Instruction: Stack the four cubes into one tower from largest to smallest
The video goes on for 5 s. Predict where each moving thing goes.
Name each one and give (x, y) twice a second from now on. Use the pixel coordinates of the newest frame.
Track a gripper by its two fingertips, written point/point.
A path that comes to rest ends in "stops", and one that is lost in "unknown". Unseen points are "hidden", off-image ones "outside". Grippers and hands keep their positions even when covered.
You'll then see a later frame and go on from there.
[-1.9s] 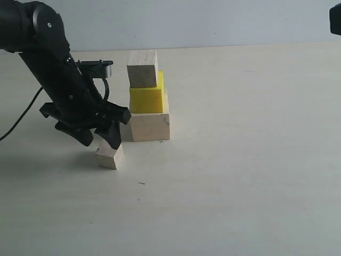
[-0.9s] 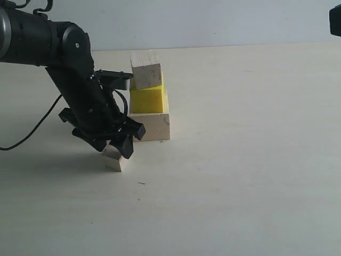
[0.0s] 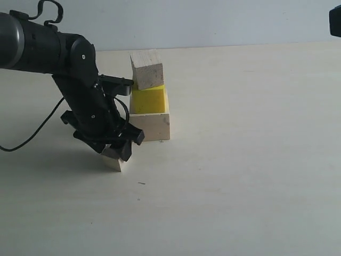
small wooden cube: (116, 157) (103, 153) (91, 121) (75, 31) (104, 18) (114, 26) (131, 33) (146, 38) (149, 43) (149, 45) (149, 47)
robot's left gripper: (105, 151)/(131, 159) (98, 152)/(117, 159) (86, 120)/(106, 128) (72, 30)/(88, 33) (111, 7)/(117, 16) (114, 13)/(121, 22) (138, 28)/(144, 39) (153, 33)/(159, 44) (153, 41)/(159, 50) (154, 40)/(159, 50) (154, 44)/(160, 55)
robot's right gripper: (328, 22)/(328, 22) (328, 22)/(328, 22) (328, 22)/(328, 22) (328, 22)/(328, 22) (326, 22)/(326, 22) (326, 22)/(326, 22) (326, 22)/(326, 22) (324, 33)/(325, 33) stops

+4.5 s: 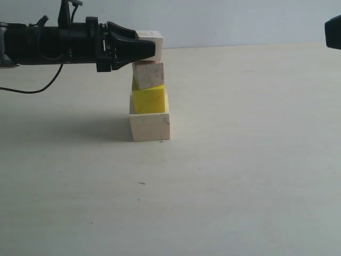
robot's left gripper: (154, 40)/(159, 50) (154, 44)/(160, 55) (154, 45)/(160, 56) (152, 41)/(161, 57) (143, 23)/(153, 41) outside/(113, 4) (111, 11)/(111, 11) (106, 16)/(106, 16) (104, 18)/(104, 18) stops
robot's right gripper: (324, 34)/(324, 34) (323, 34)/(323, 34) (323, 35)/(323, 35) (323, 35)/(323, 35) (322, 38)/(322, 38) (287, 31)/(288, 31) (193, 71)/(193, 70) (145, 99)/(146, 99) (138, 85)/(138, 85) (139, 83)/(140, 83) (136, 81)/(136, 80)

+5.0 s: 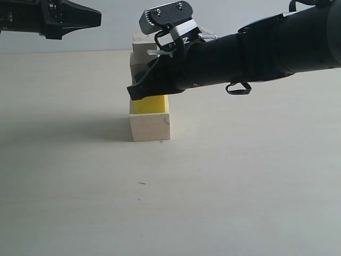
robot's left gripper: (104, 18)/(104, 18) (104, 18)/(104, 19) (103, 19)/(103, 19) (102, 18)/(102, 18) (109, 27)/(109, 27) (108, 28)/(108, 28) (107, 29)/(107, 29) (107, 30)/(107, 30) stops
robot's right gripper: (136, 81)/(136, 80) (137, 90)/(137, 90) (193, 38)/(193, 38) (221, 39)/(221, 39) (184, 48)/(184, 48) (170, 49)/(170, 49) (162, 53)/(163, 53) (157, 44)/(158, 44) (156, 46)/(156, 45) (158, 52)/(158, 52) (156, 55)/(156, 55)

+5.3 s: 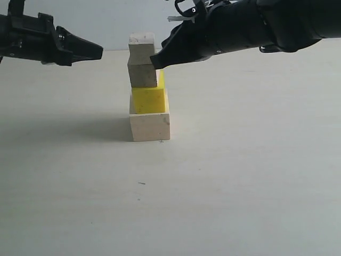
robot's left gripper: (104, 52)/(104, 52) (123, 70)/(123, 70) (124, 72)/(124, 72) (126, 73)/(126, 73) (128, 72)/(128, 72) (134, 74)/(135, 75) (131, 67)/(131, 67) stops
robot's right gripper: (163, 49)/(163, 48) (166, 47)/(166, 46) (165, 47)/(165, 47) (165, 47)/(165, 47) (165, 47)/(165, 47) (165, 47)/(165, 47) (172, 39)/(172, 39) (170, 64)/(170, 64) (167, 75)/(167, 75) stops

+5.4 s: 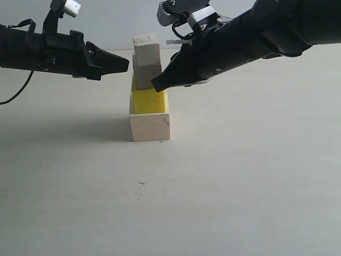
robot's left gripper: (130, 65)/(130, 66) (130, 65)/(130, 66) (125, 58)/(125, 58) (72, 31)/(73, 31) outside outside outside outside outside outside outside
robot's right gripper: (164, 79)/(164, 79) (164, 80)/(164, 80) (186, 42)/(187, 42) (248, 14)/(249, 14) outside stops

